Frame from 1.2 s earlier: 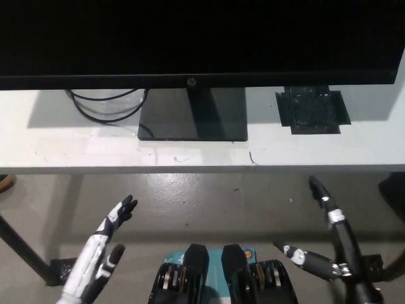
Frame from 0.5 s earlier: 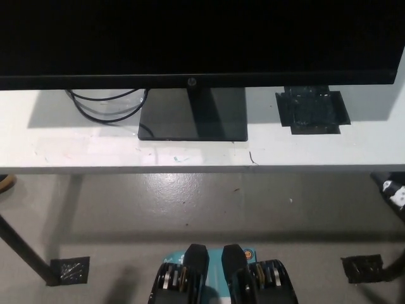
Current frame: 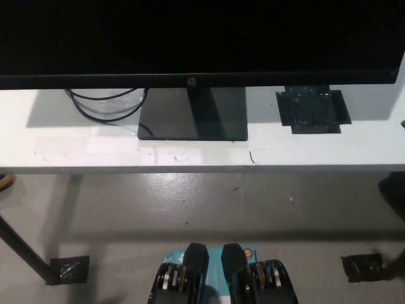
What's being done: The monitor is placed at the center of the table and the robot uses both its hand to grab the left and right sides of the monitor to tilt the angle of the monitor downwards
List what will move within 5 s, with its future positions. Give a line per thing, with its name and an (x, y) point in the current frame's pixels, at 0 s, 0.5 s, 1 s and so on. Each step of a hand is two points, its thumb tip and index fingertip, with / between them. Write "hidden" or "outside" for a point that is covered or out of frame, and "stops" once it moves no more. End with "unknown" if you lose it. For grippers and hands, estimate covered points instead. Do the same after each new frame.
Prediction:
black HP monitor: (197, 49) (197, 49) (197, 49) (197, 49) (198, 49) (198, 49) (196, 48) (193, 46) (191, 44) (191, 42) (196, 41)
left robot hand: outside outside outside outside outside outside outside (12, 68)/(0, 35) (15, 70)/(0, 36) (13, 70)/(0, 37) (26, 96)/(0, 61)
right robot hand: (401, 123)/(404, 82) (386, 82)/(404, 46) (374, 66)/(404, 31) (362, 63)/(404, 28) (358, 66)/(404, 31) (361, 65)/(404, 30) (358, 60)/(401, 25) (350, 60)/(391, 22) (349, 57)/(386, 15) (349, 53)/(386, 10) (361, 75)/(396, 30)

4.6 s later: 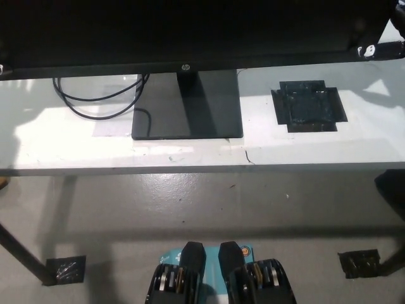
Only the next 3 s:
left robot hand: (13, 70)/(0, 37) (30, 102)/(0, 67) (40, 187)/(22, 151) (97, 219)/(90, 185) (143, 245)/(145, 212) (141, 245)/(142, 215) (140, 245)/(141, 215)
right robot hand: (349, 52)/(387, 9) (364, 81)/(399, 35) (380, 174)/(404, 130) (313, 217)/(344, 164) (259, 252)/(294, 192) (258, 253)/(291, 196) (252, 256)/(282, 199)

